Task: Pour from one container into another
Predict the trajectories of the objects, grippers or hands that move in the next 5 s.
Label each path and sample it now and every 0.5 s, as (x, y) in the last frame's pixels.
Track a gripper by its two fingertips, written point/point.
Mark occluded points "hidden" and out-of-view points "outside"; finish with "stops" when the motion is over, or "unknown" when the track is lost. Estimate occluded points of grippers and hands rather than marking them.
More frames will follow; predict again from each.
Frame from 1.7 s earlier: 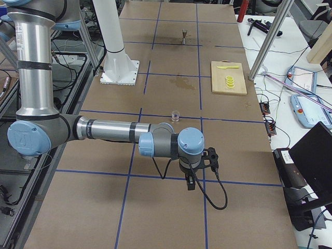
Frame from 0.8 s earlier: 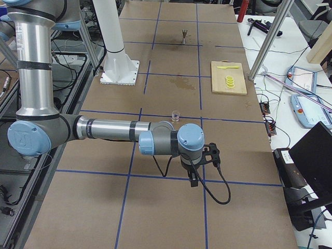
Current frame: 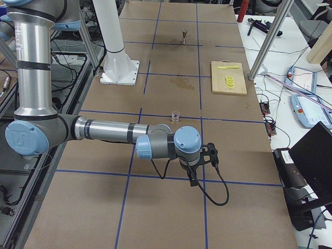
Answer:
robot's left gripper: outside/(189, 4) (179, 9)/(179, 12) (173, 18)/(174, 21) (171, 26)/(172, 31) (177, 33)/(178, 38) (179, 36)/(181, 41) (181, 36)/(182, 41) (181, 37)/(183, 42) (184, 36)/(185, 41) (185, 36)/(187, 41) (186, 38)/(187, 43)
robot's right gripper: (189, 162)/(193, 181) (188, 160)/(193, 179) (189, 158)/(194, 176) (193, 141)/(196, 158) (189, 108)/(189, 123) (181, 95)/(181, 108) (173, 94)/(172, 106) (169, 96)/(169, 109) (167, 97)/(167, 109) (166, 103)/(166, 115) (164, 104)/(165, 116)

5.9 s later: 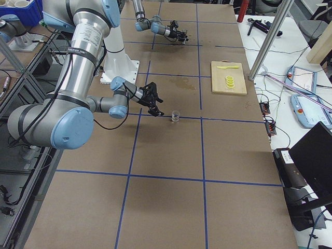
metal jigger: (184, 37) (185, 34) (186, 30) stops
robot's left gripper: (187, 38)/(188, 41) (188, 37)/(188, 38) (189, 34)/(189, 35) stops
robot's right gripper: (163, 103)/(163, 115) (162, 103)/(163, 115) (162, 104)/(163, 115) (162, 103)/(163, 115) (164, 105)/(165, 116) (168, 108)/(168, 117) (174, 111)/(175, 121) (176, 112)/(176, 121) (177, 112)/(177, 121) stops

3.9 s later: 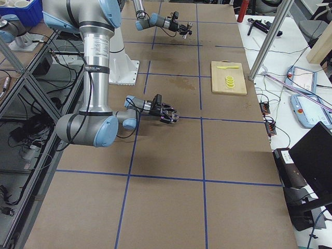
small clear glass cup: (175, 116) (176, 115) (177, 114) (178, 112) (181, 106) (184, 100) (189, 90) (191, 79) (191, 71) (190, 65) (188, 62)
metal jigger: (187, 31) (187, 31) (187, 31) (187, 31) (188, 34) (188, 37) (186, 42) (183, 48) (182, 53) (181, 57) (181, 59)
robot's left gripper: (191, 34)/(191, 35) (191, 34)/(191, 35) (191, 34)/(191, 35) (191, 34)/(191, 35) (191, 35)/(191, 37) (192, 41)/(191, 42) (190, 47)/(189, 48) (186, 54)/(185, 55) (183, 60)/(182, 61) (184, 64)/(182, 65) (184, 67)/(183, 68)
robot's right gripper: (177, 112)/(177, 121) (177, 112)/(177, 120) (178, 113)/(178, 119) (179, 111)/(180, 117) (181, 105)/(182, 111) (185, 98)/(187, 103) (190, 90)/(193, 94) (191, 79)/(194, 82) (192, 69)/(196, 71) (189, 67)/(193, 68) (187, 60)/(191, 61)

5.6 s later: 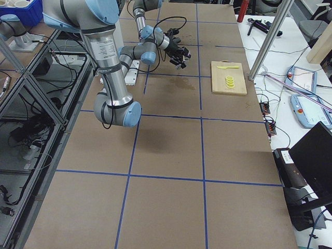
small clear glass cup: (186, 57) (188, 56) (190, 55) (192, 54) (192, 53) (192, 52) (191, 52) (190, 51) (190, 50) (189, 49) (189, 47)
robot's right gripper: (186, 58)/(190, 58) (188, 58)/(193, 56) (191, 56)/(196, 53) (192, 56)/(197, 52) (191, 55)/(196, 52) (191, 55)/(196, 51) (192, 55)/(196, 49) (190, 54)/(194, 49) (189, 54)/(193, 48) (189, 52)/(193, 46) (189, 51)/(193, 46)

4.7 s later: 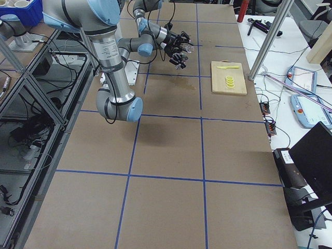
small clear glass cup: (189, 48) (189, 46) (191, 44) (190, 52) (188, 63) (186, 75) (185, 83) (185, 89) (185, 95) (186, 100) (185, 102)
metal jigger: (181, 62) (181, 61) (184, 57) (187, 50) (191, 42) (195, 33) (195, 27) (193, 23) (190, 24) (185, 28) (183, 31)
robot's left gripper: (185, 68)/(183, 69) (185, 68)/(183, 69) (186, 64)/(185, 65) (193, 58)/(192, 59) (199, 47)/(198, 48) (201, 37)/(200, 38) (199, 30)/(199, 31) (199, 24)/(199, 24) (192, 29)/(192, 30) (189, 32)/(189, 33) (186, 33)/(187, 34)
robot's right gripper: (189, 51)/(193, 46) (189, 50)/(193, 45) (191, 47)/(195, 44) (191, 50)/(195, 50) (189, 62)/(191, 65) (185, 75)/(186, 80) (189, 80)/(188, 85) (189, 86)/(188, 92) (189, 97)/(188, 103) (189, 101)/(188, 107) (187, 101)/(187, 107)

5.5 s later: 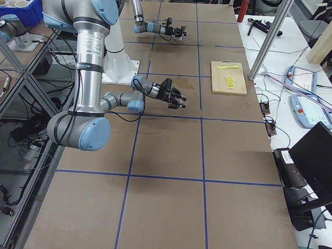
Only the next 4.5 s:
small clear glass cup: (184, 103) (183, 103) (183, 104) (183, 104) (183, 104) (183, 104) (183, 104) (182, 105) (180, 106) (178, 108)
robot's left gripper: (186, 35)/(186, 36) (186, 36)/(186, 37) (186, 37)/(186, 38) (186, 37)/(186, 38) (186, 36)/(186, 38) (186, 37)/(186, 39) (185, 36)/(185, 39) (184, 36)/(184, 42) (183, 36)/(182, 42) (181, 35)/(180, 41)
robot's right gripper: (186, 101)/(185, 107) (186, 101)/(185, 108) (186, 102)/(185, 108) (185, 103)/(185, 109) (185, 103)/(185, 109) (185, 103)/(185, 109) (185, 103)/(184, 109) (185, 103)/(184, 109) (183, 105)/(182, 111) (181, 107)/(180, 113)

